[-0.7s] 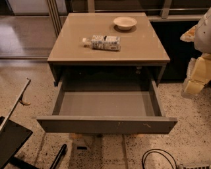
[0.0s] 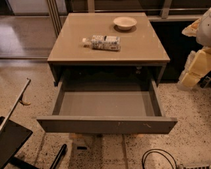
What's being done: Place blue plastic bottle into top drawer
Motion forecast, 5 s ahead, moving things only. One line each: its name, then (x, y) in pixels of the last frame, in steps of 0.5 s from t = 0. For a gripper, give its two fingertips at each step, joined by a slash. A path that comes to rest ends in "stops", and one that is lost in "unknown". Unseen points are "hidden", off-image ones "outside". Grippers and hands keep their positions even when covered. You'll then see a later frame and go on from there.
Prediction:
robot gripper: (182, 88)/(183, 32) (160, 61)/(174, 15) (144, 48)/(164, 7) (132, 41)/(153, 5) (121, 34)/(142, 3) (108, 39)/(125, 20) (102, 42)/(115, 28) (98, 45)/(109, 33) (99, 45)/(106, 35) (100, 43)/(105, 35) (101, 43)/(105, 34)

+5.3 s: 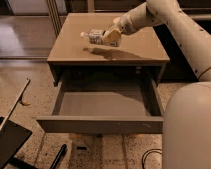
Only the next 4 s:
clear plastic bottle with blue label: (103, 38) (111, 43) (115, 57) (116, 74) (117, 92) (110, 95) (107, 94) (105, 93) (106, 92)
robot gripper: (104, 40)/(108, 31) (113, 47)/(118, 35) (117, 61)/(121, 48) (119, 79)/(122, 66) (120, 96)/(123, 84) (112, 99)/(116, 88) (107, 97)/(112, 88) (105, 95)/(111, 86) (105, 94)/(111, 85)

